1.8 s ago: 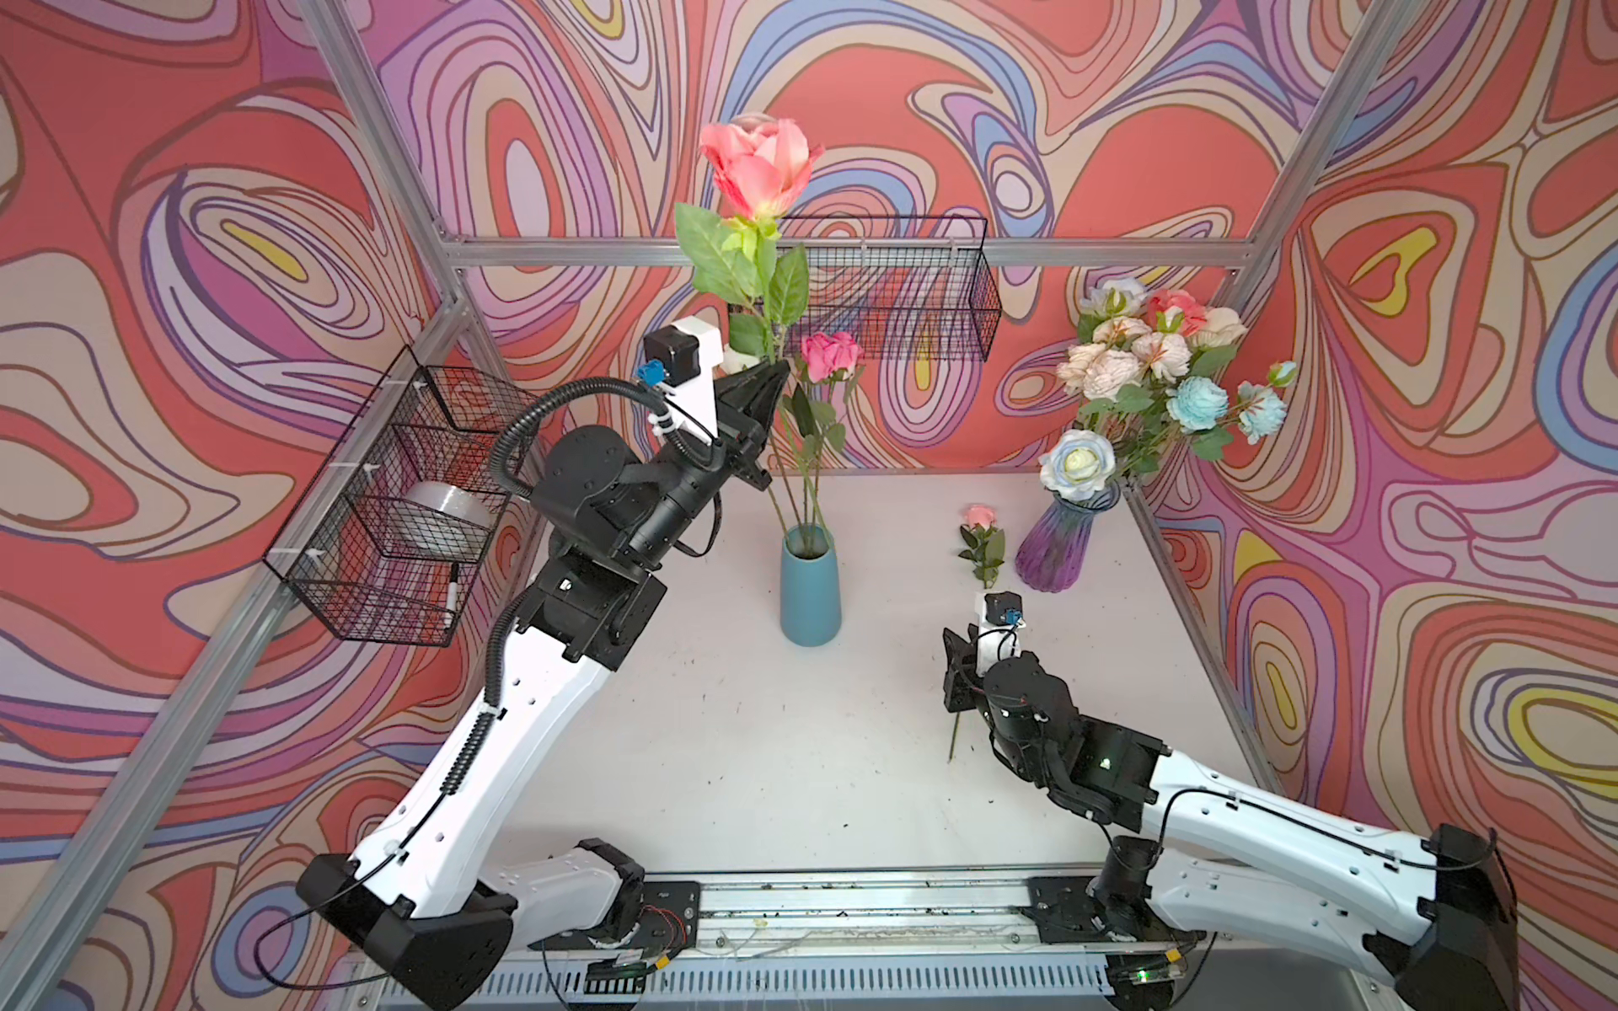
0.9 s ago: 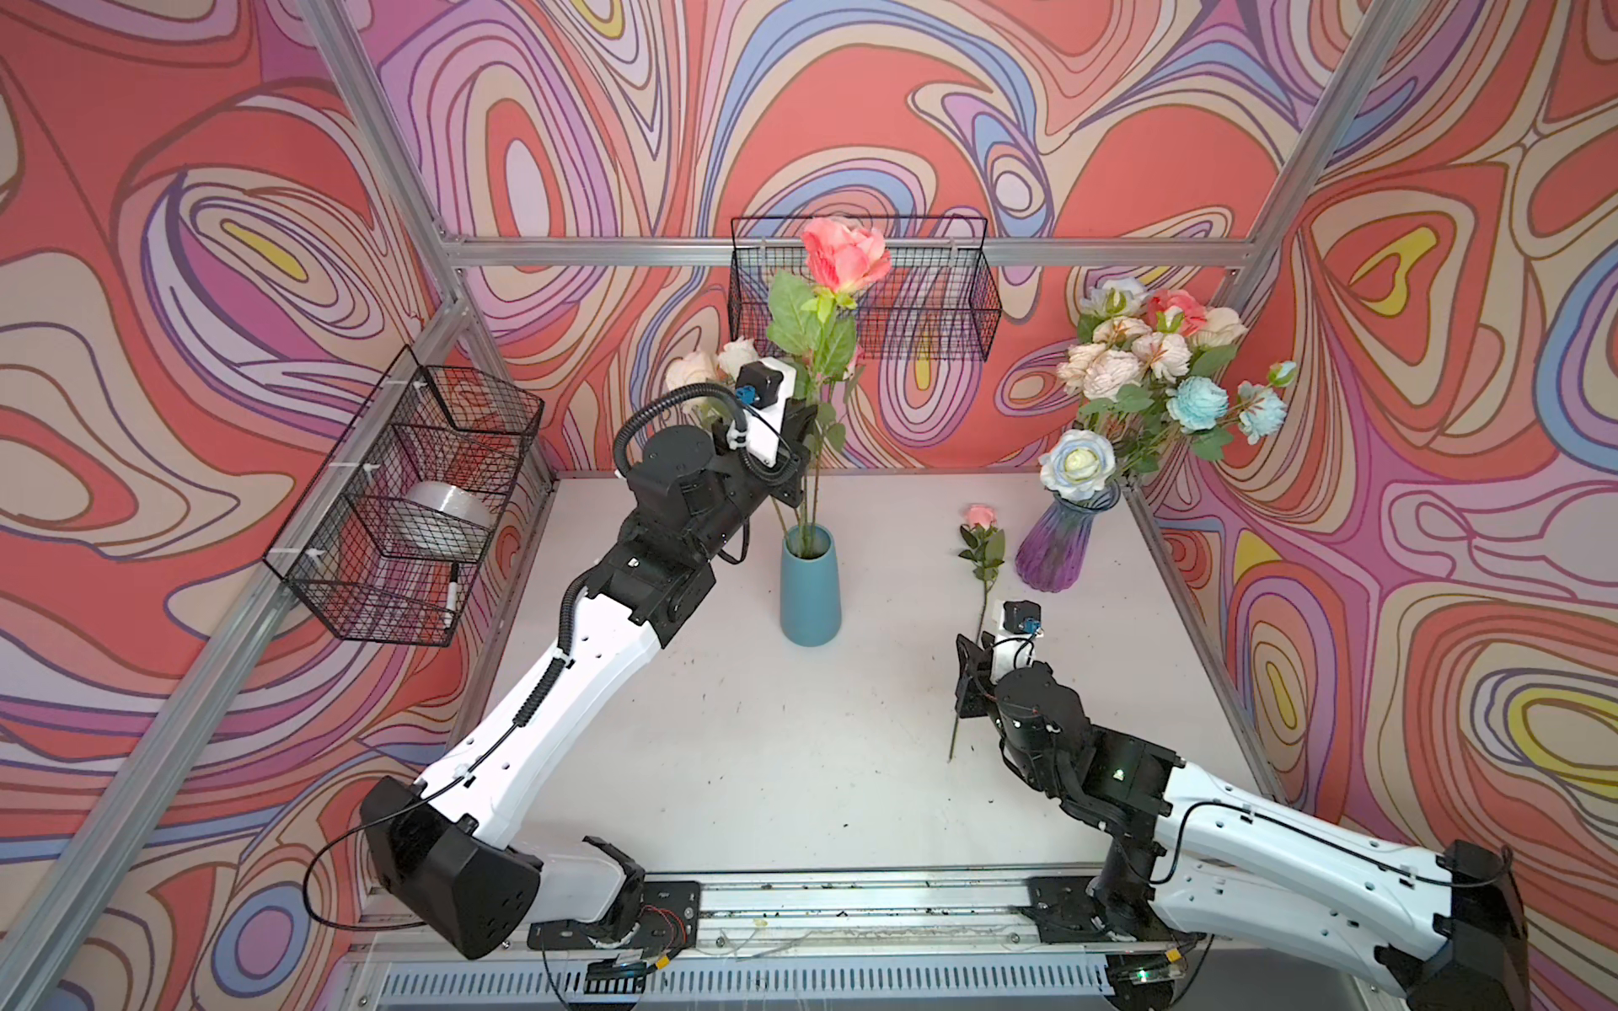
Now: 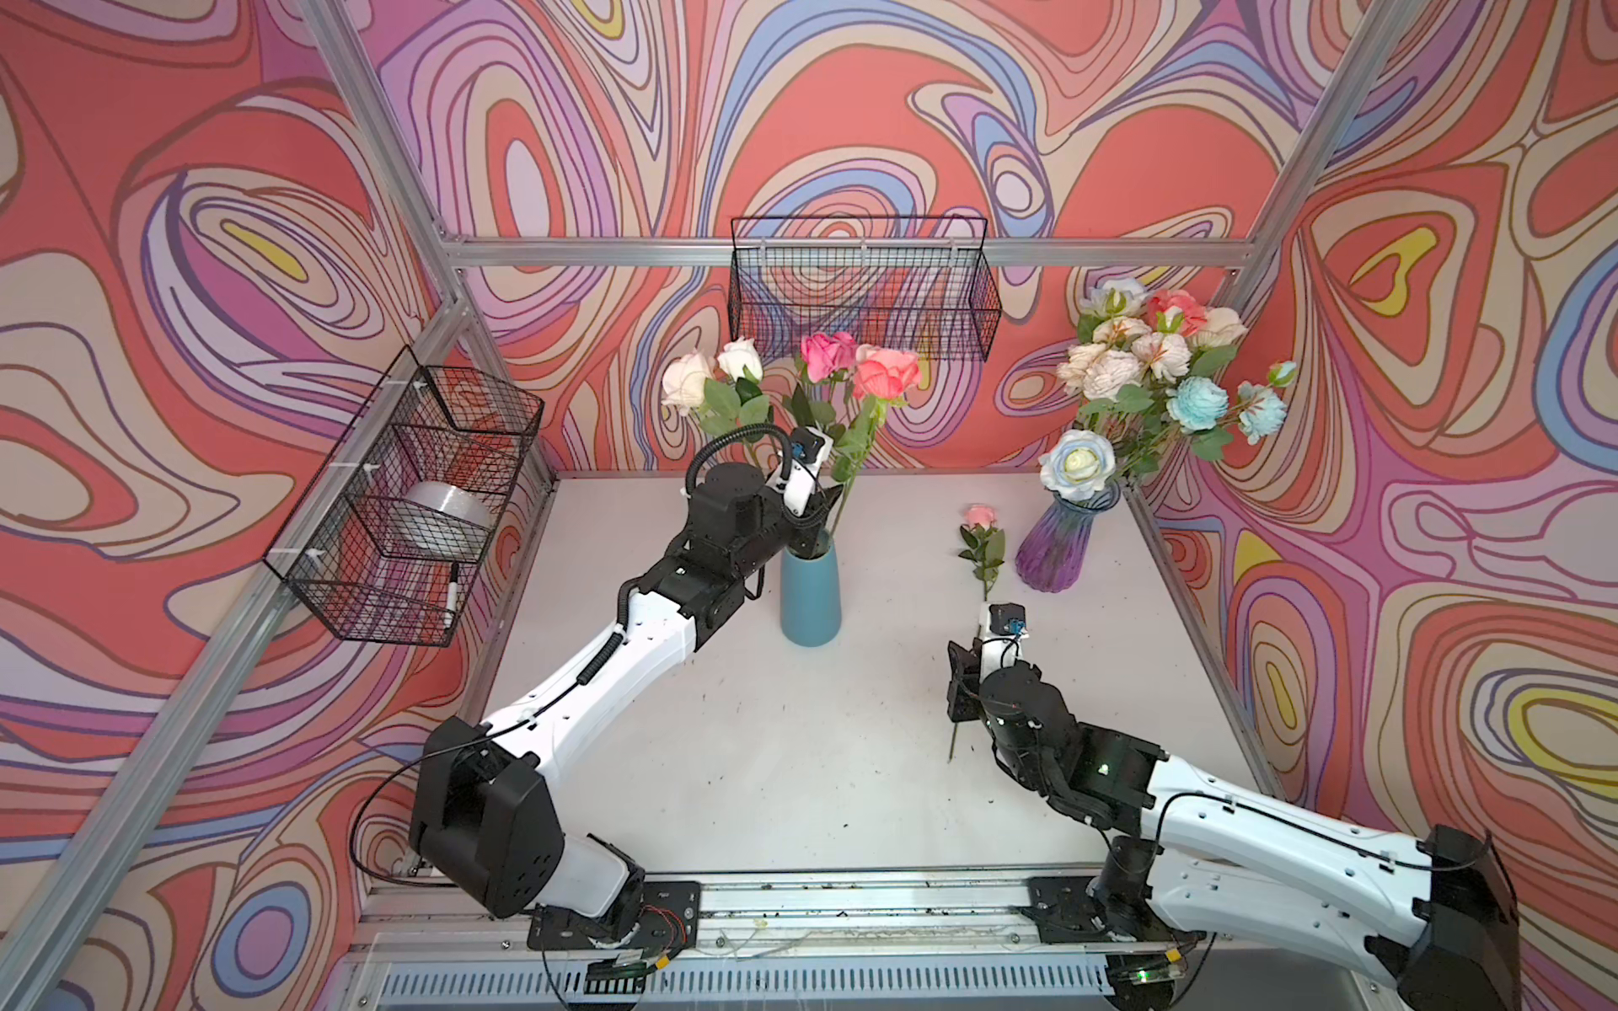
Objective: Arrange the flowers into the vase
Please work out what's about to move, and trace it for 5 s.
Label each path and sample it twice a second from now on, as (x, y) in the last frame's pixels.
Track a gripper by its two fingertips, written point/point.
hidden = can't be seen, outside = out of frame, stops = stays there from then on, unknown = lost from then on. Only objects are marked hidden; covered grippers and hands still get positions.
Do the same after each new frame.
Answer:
light pink rose with long stem: (976, 622) (976, 622) (976, 622) (976, 622) (976, 622) (972, 621) (955, 620) (949, 626) (925, 634) stops
robot's left gripper: (820, 474)/(841, 488) (811, 474)/(837, 491) (739, 463)/(775, 476) (656, 553)/(696, 540) (671, 562)/(705, 545) (674, 562)/(707, 546) (676, 562)/(709, 546) (678, 562)/(712, 546) (685, 563)/(719, 548) stops
robot's right gripper: (951, 645)/(970, 643) (950, 645)/(969, 643) (950, 633)/(978, 631) (979, 635)/(1008, 640) (964, 672)/(987, 678) (953, 676)/(971, 680) (958, 663)/(958, 663) (959, 656)/(959, 656) (960, 633)/(960, 633) (928, 619)/(943, 619) (914, 605)/(928, 602)

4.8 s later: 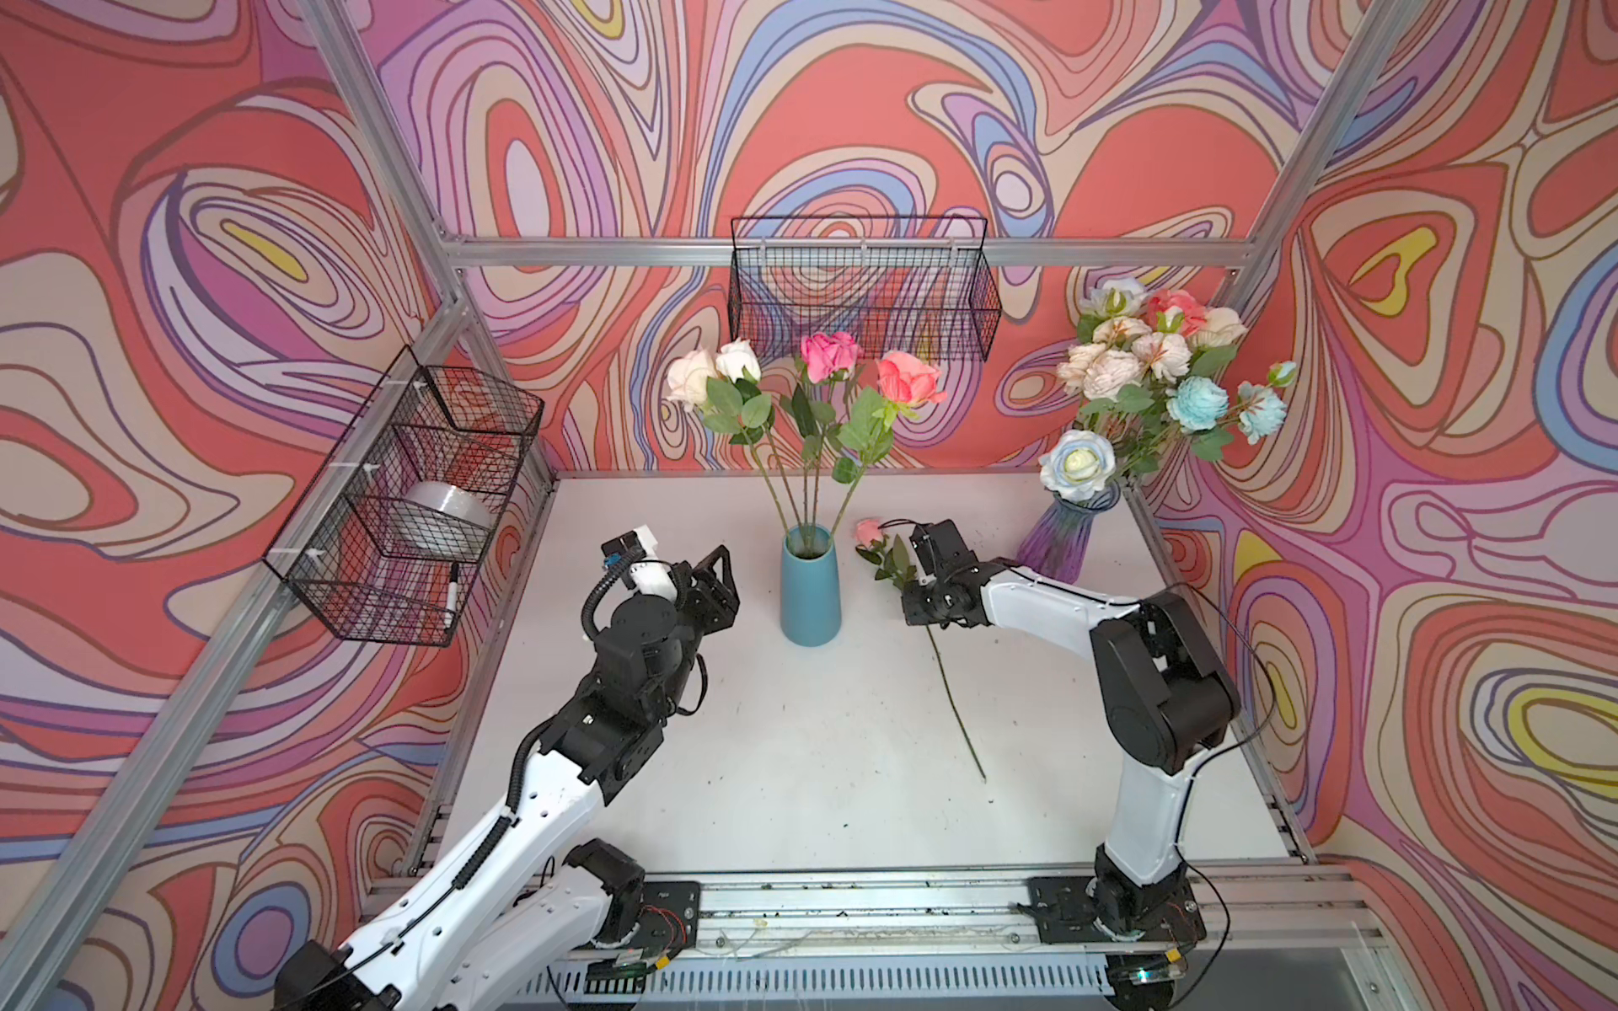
light pink rose with long stem: (925, 634) (925, 634) (929, 634) (949, 614) (975, 577) (973, 541) (915, 548) (891, 536) (873, 540) (854, 520) (801, 427)
robot's left gripper: (689, 563)/(724, 550) (693, 563)/(728, 550) (693, 562)/(728, 549) (706, 561)/(740, 550) (754, 551)/(786, 551) (784, 549)/(814, 561) (863, 583)/(876, 605) (894, 615)/(903, 632) (897, 615)/(899, 617) (877, 608)/(879, 609) (812, 469)/(815, 471)
robot's right gripper: (911, 605)/(927, 603) (921, 616)/(921, 615) (921, 620)/(921, 620) (942, 599)/(942, 599) (992, 560)/(992, 560) (976, 542)/(976, 542) (919, 553)/(919, 553) (892, 547)/(892, 547) (879, 550)/(879, 550) (888, 555)/(897, 548) (964, 576)/(978, 573)

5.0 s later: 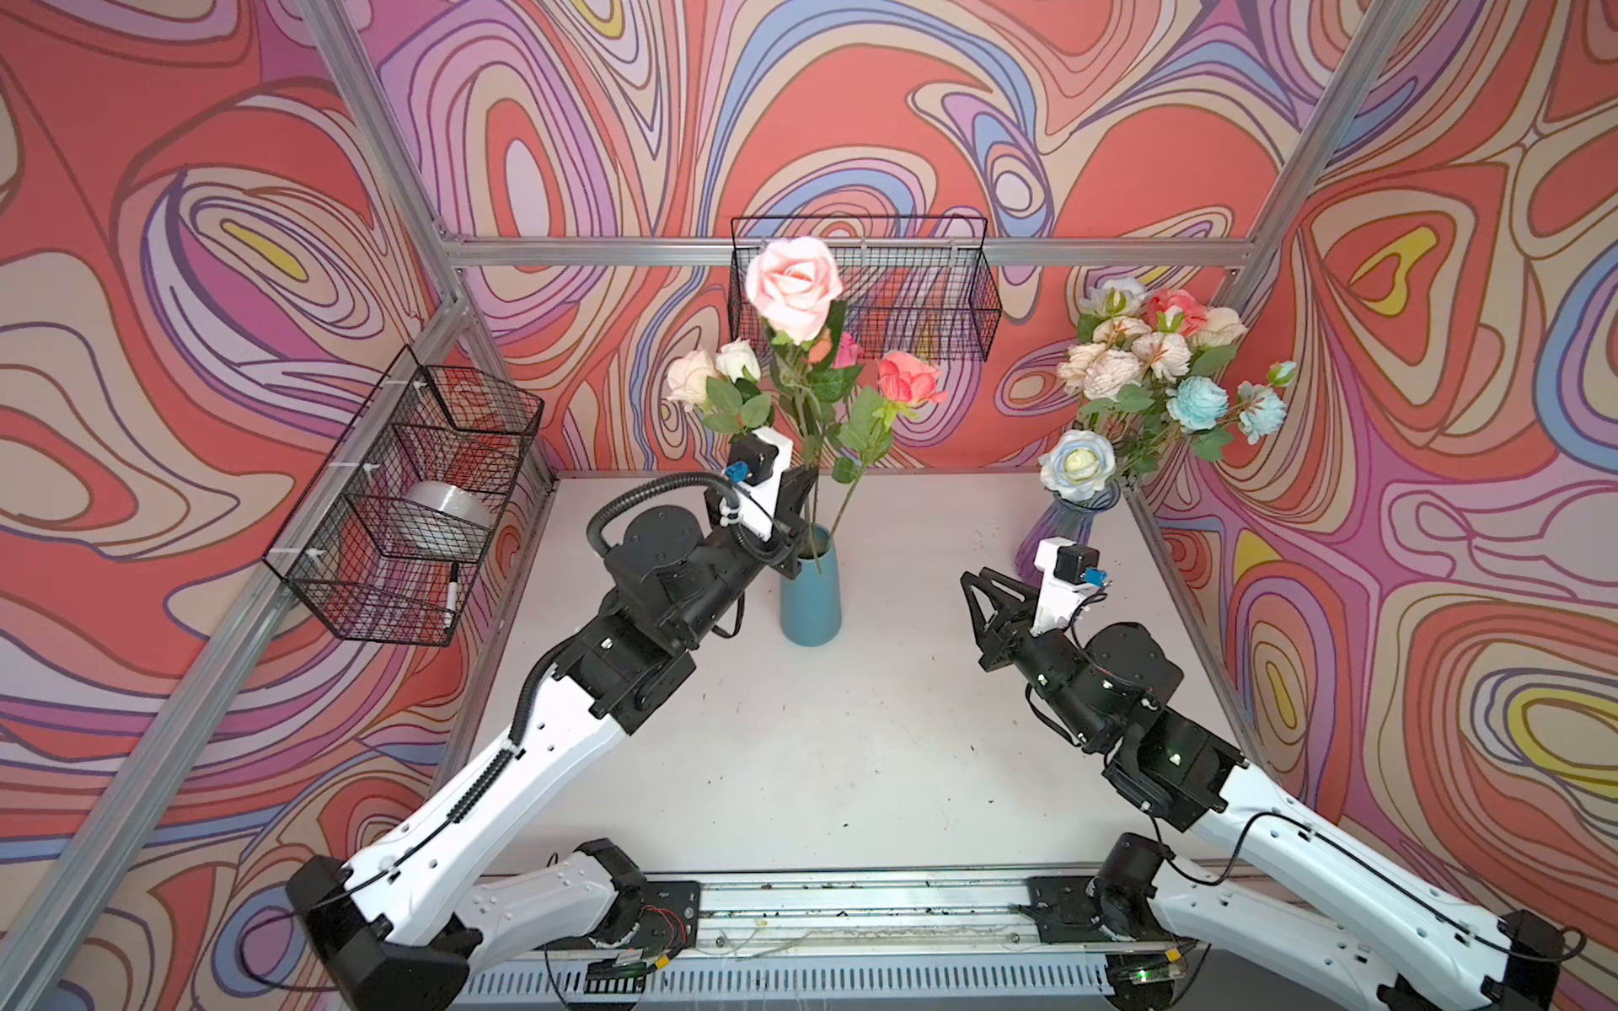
light pink rose with long stem: (801, 427) (828, 386) (815, 423) (815, 458) (821, 475) (827, 493) stops
robot's left gripper: (812, 469)/(815, 471) (820, 423)/(823, 425) (801, 473)/(803, 474) (807, 495)/(809, 496) (794, 512)/(815, 519) (779, 517)/(803, 525) (700, 544)/(730, 548) (646, 629)/(710, 618) (673, 631)/(735, 611) (678, 609)/(749, 616) (632, 631)/(696, 638)
robot's right gripper: (964, 576)/(978, 573) (983, 580)/(997, 577) (977, 584)/(992, 582) (973, 587)/(988, 585) (974, 587)/(989, 585) (978, 586)/(993, 585) (964, 585)/(980, 583) (907, 565)/(964, 551) (923, 549)/(983, 554) (926, 600)/(991, 586) (985, 610)/(1048, 598)

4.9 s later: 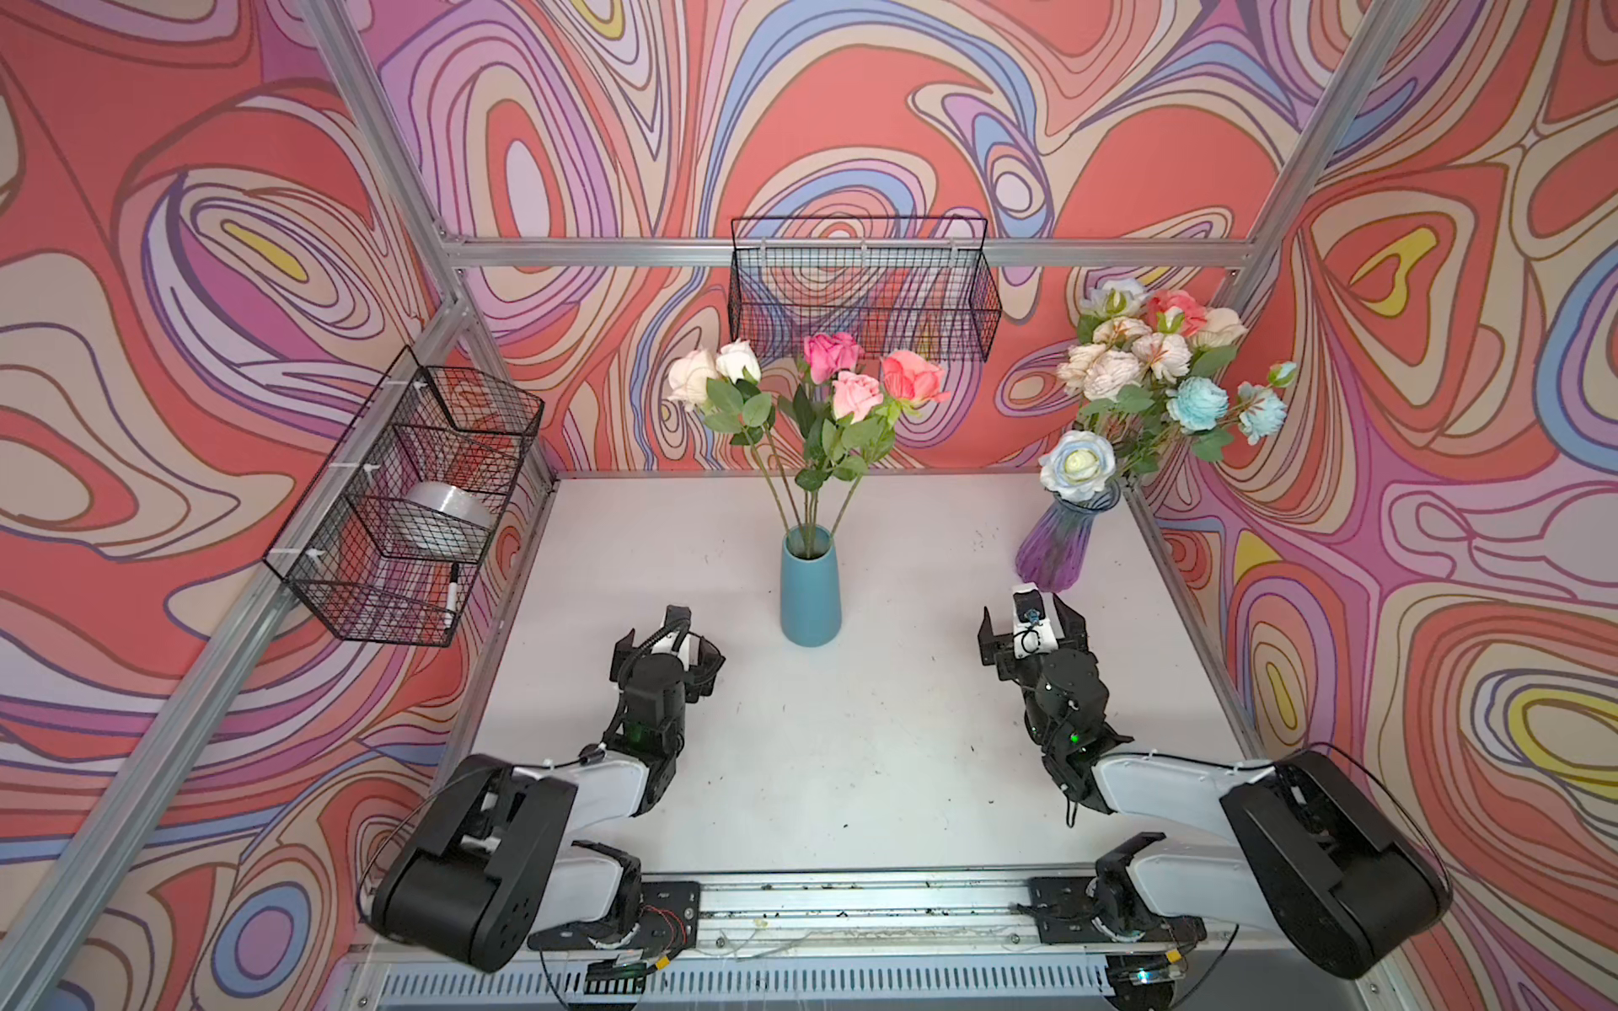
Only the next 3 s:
robot's left gripper: (636, 631)/(700, 639) (612, 604)/(675, 600) stops
robot's right gripper: (985, 610)/(1048, 598) (1004, 604)/(1066, 600) (1013, 595)/(1073, 596) (1022, 580)/(1078, 584) stops

